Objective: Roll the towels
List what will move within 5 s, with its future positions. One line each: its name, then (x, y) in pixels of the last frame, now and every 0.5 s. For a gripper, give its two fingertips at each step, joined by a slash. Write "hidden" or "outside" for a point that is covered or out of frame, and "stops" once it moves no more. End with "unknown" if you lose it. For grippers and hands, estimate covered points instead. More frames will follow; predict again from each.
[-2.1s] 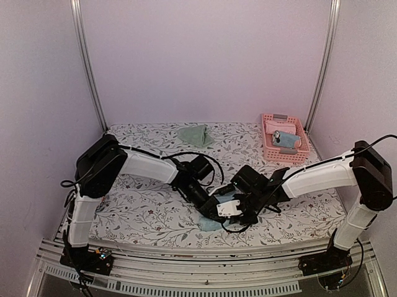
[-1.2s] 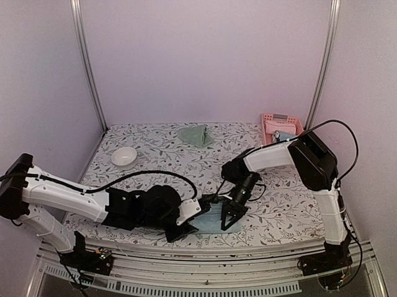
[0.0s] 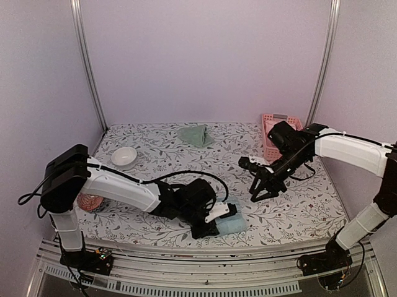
light blue towel: (224, 218) (228, 219) (227, 217) (220, 217) (222, 222) (225, 223) (230, 221) (234, 220) (230, 222) (224, 222) (227, 222)
robot's left gripper: (215, 229)/(216, 233) (224, 228)/(226, 230) (224, 228)/(226, 229) (205, 218)/(210, 224) (191, 223)/(197, 236) (217, 224)/(219, 238) (223, 230)/(224, 236) (225, 225)/(227, 228) (224, 224)/(225, 225) (213, 219)/(217, 223) (193, 218)/(200, 232)
robot's right gripper: (252, 201)/(250, 194) (247, 227)/(244, 215) (237, 230)/(234, 220) (229, 229)/(228, 226) (228, 231)/(227, 229) (232, 233)/(231, 232) (243, 222)/(241, 219) (260, 212)/(258, 204) (245, 226)/(243, 213) (235, 226)/(234, 221) (234, 222)/(234, 220)

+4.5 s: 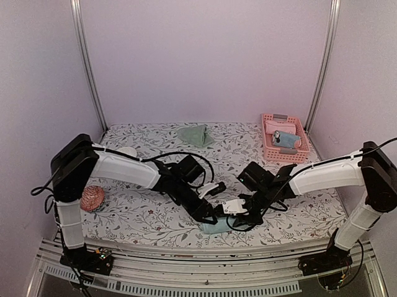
light blue towel: (223, 222) (228, 222) (231, 223) (233, 225) (235, 227) (238, 226) (237, 229) (234, 234) (233, 232) (233, 225) (261, 168)
robot's left gripper: (210, 218)/(215, 222) (194, 218)/(202, 233) (217, 213)/(219, 231) (217, 223)/(218, 232) (219, 229)/(219, 236) (220, 231)/(222, 237) (223, 235)/(225, 239) (222, 237)/(224, 240) (219, 236)/(222, 238) (204, 222)/(209, 228) (196, 203)/(204, 209)
robot's right gripper: (234, 226)/(233, 221) (234, 222)/(234, 220) (236, 225)/(235, 224) (238, 226)/(237, 225) (252, 215)/(251, 209) (262, 214)/(262, 203) (257, 223)/(255, 210) (244, 237)/(240, 222) (235, 236)/(232, 225) (238, 224)/(237, 219) (269, 171)/(269, 167)

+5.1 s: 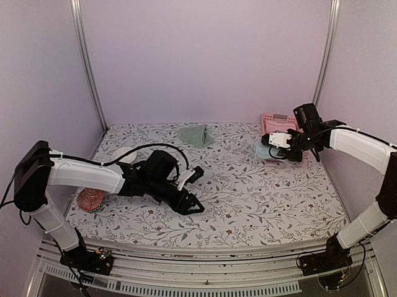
light blue towel: (272, 150) (289, 131) (286, 140) stops
robot's left gripper: (196, 205)/(204, 210) (200, 208)/(207, 213) (201, 213)/(208, 219) (206, 216)/(213, 221) (212, 213)/(218, 218) (212, 213)/(219, 218) (210, 218)/(216, 223) (210, 218)/(216, 223) (209, 219)/(216, 223) (210, 219)/(216, 223) (205, 204)/(213, 209)
robot's right gripper: (278, 153)/(278, 149) (295, 130)/(295, 127) (291, 142)/(292, 138) (289, 142)/(289, 139) (290, 138)/(290, 134) (290, 147)/(290, 138) (291, 149)/(291, 138) (293, 150)/(293, 139) (292, 142)/(293, 139) (291, 151)/(291, 150) (291, 149)/(291, 148)

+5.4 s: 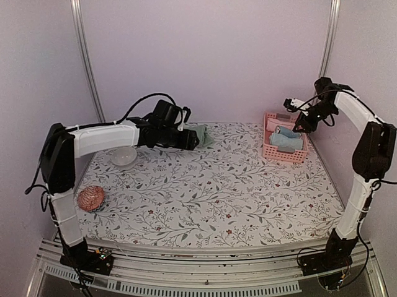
green panda towel: (196, 135) (196, 135) (198, 137) (206, 139) (235, 158) (228, 213) stops
robot's left gripper: (183, 141)/(198, 143) (186, 136)/(205, 138) (193, 143)/(200, 144) (199, 141)/(199, 141) (217, 151)/(217, 151) (188, 157)/(204, 164) (156, 133)/(179, 140) (166, 165)/(177, 169) (174, 184)/(184, 188) stops
robot's right gripper: (294, 131)/(296, 125) (287, 149)/(293, 142) (281, 154)/(285, 148) (281, 153)/(284, 149) (285, 141)/(293, 132) (262, 170)/(264, 158) (258, 209)/(255, 193) (262, 232)/(257, 219) (259, 247)/(252, 236) (253, 248)/(250, 241) (243, 245)/(241, 243)

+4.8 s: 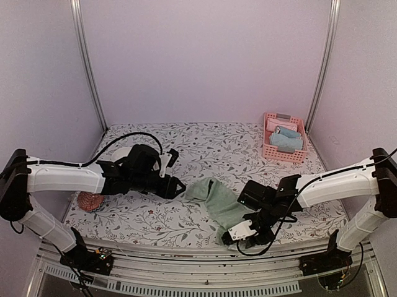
green panda towel: (227, 212) (226, 212) (209, 167) (231, 195) (233, 202) (233, 202) (233, 203) (233, 205) (230, 213) (230, 213) (227, 206)
robot's left gripper: (175, 185)/(185, 189) (175, 185)/(185, 189) (157, 161)/(169, 163) (161, 173)/(172, 177) (176, 189)/(182, 191) (179, 197)/(188, 199) (188, 201)/(189, 202) (192, 209)/(192, 209) (175, 215)/(181, 219) (165, 221)/(172, 225) (167, 223)/(174, 228)
robot's right gripper: (246, 248)/(243, 240) (236, 236)/(235, 235) (233, 64)/(234, 62) (286, 183)/(287, 182) (289, 177)/(292, 171) (247, 195)/(249, 188) (236, 206)/(237, 200) (241, 221)/(241, 219) (242, 202)/(242, 196) (241, 201)/(242, 196) (239, 194)/(240, 193)

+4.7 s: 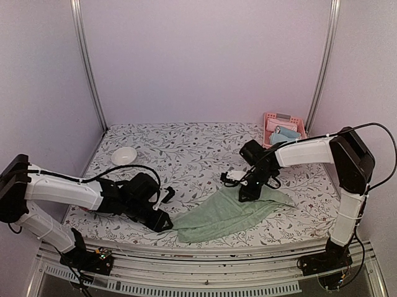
green panda towel: (230, 213) (226, 203) (223, 193) (220, 185) (220, 183) (214, 151) (219, 178) (223, 208) stops
robot's left gripper: (165, 223)/(172, 227) (167, 224)/(174, 228) (172, 211)/(172, 211) (159, 177)/(159, 177) (146, 186)/(146, 186) (135, 131)/(135, 131) (121, 156)/(121, 156) (157, 174)/(161, 175) (152, 167)/(162, 170) (165, 198)/(165, 198) (161, 223)/(161, 223)
robot's right gripper: (241, 200)/(242, 195) (240, 193)/(240, 192) (247, 176)/(247, 175) (255, 164)/(256, 164) (272, 156)/(272, 155) (290, 118)/(291, 118) (305, 150)/(305, 149) (282, 170)/(286, 168) (284, 157)/(288, 153) (282, 199)/(283, 196) (287, 223)/(288, 219)

